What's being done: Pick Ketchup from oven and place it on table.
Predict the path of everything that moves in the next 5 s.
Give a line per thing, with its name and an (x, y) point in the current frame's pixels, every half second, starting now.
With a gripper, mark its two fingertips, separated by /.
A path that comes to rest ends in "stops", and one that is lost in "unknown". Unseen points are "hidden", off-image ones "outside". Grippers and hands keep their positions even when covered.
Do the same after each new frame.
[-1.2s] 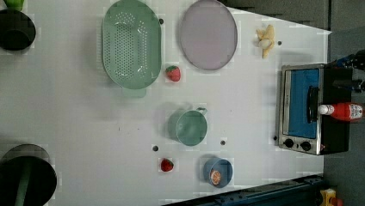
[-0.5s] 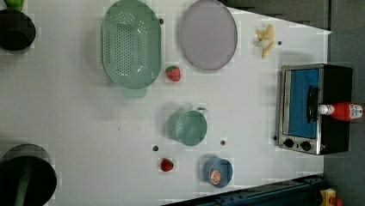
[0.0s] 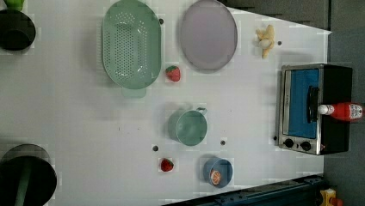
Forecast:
red ketchup bottle: (346, 112) (346, 112) (346, 112) (346, 111) (347, 111) (351, 109) (358, 105) (325, 105) (289, 105) (262, 105) (249, 107)
robot gripper: outside outside outside outside (351, 101)/(350, 122) outside outside outside outside (254, 95)/(273, 111) (248, 92)/(264, 110)

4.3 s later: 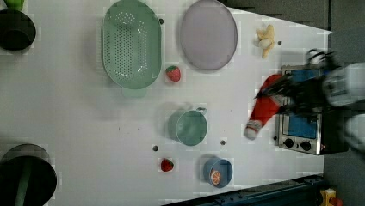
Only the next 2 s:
red ketchup bottle: (266, 105) (253, 106) (241, 108) (229, 109) (227, 106)
robot gripper: (256, 96)/(276, 112) (250, 93)/(268, 110) (244, 90)/(259, 109) (248, 86)/(261, 108) (317, 73)/(324, 104)

